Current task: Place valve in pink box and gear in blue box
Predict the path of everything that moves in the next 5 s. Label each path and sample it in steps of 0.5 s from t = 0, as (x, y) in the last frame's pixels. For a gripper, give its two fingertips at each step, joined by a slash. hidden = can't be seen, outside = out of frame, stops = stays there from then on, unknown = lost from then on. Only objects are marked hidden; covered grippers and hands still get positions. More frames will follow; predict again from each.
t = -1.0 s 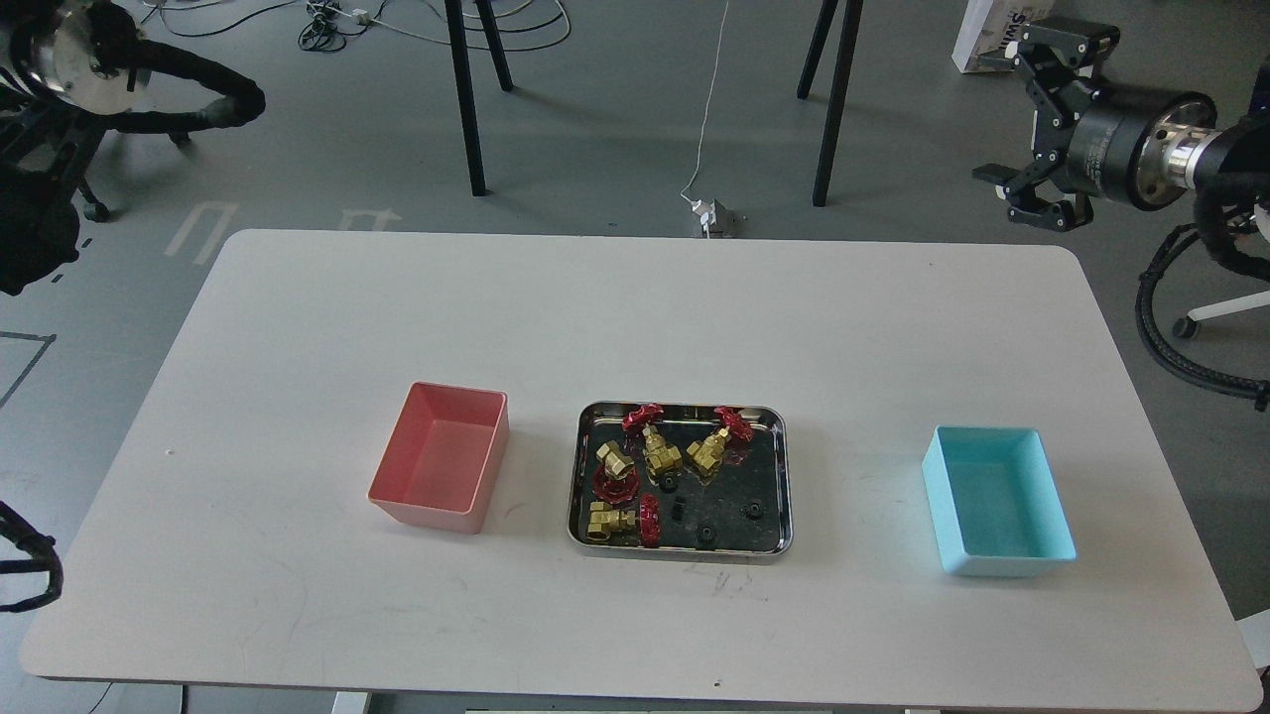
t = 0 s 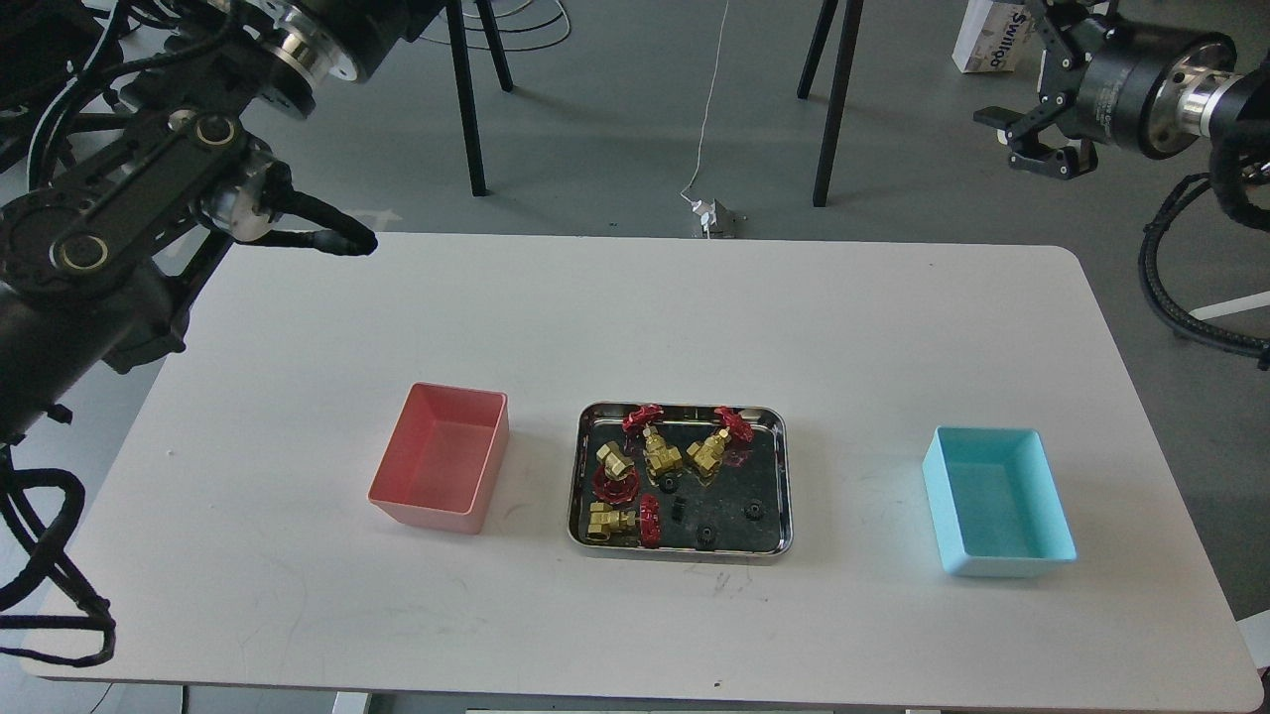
brass valve with red handwheel: (615, 472) (615, 472) (615, 472) (615, 472) (617, 470) (621, 429) (496, 402) (443, 410) (450, 447) stops
robot's left gripper: outside (647, 286)/(585, 229) (640, 431)/(591, 369) (655, 488)/(608, 435) (632, 467)/(610, 443) (627, 434)/(619, 427) (489, 359)/(479, 353) (445, 401)/(423, 389) (450, 417)/(400, 393) (345, 105)/(287, 137) outside
robot's right gripper: outside/(980, 101) outside/(1039, 14) outside/(1048, 5) outside/(1053, 6) outside/(1053, 5) outside/(1066, 13) outside/(1047, 14) outside/(1013, 24) outside/(995, 26) outside/(899, 73) (733, 302)/(807, 287)

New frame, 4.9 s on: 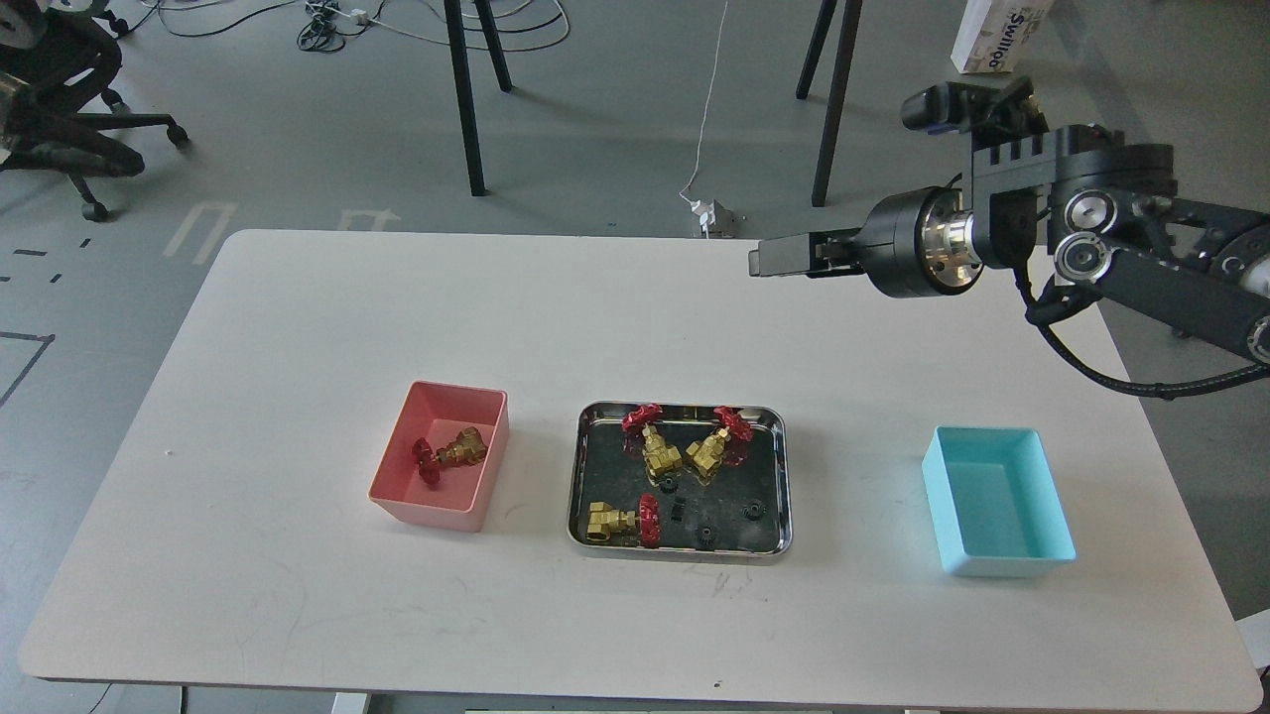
small black gear: (754, 510) (754, 510) (754, 510) (754, 510) hidden hidden hidden hidden hidden (1004, 510) (1005, 506)
robot's right gripper: (742, 280)/(817, 273) (725, 447)/(785, 395) (724, 535)/(763, 483) (737, 532)/(770, 481) (721, 544)/(755, 495) (727, 536)/(748, 505) (737, 514)/(741, 508) (743, 425)/(746, 422) (1014, 432)/(1023, 428) (951, 485)/(1014, 459) (966, 92)/(1016, 145)

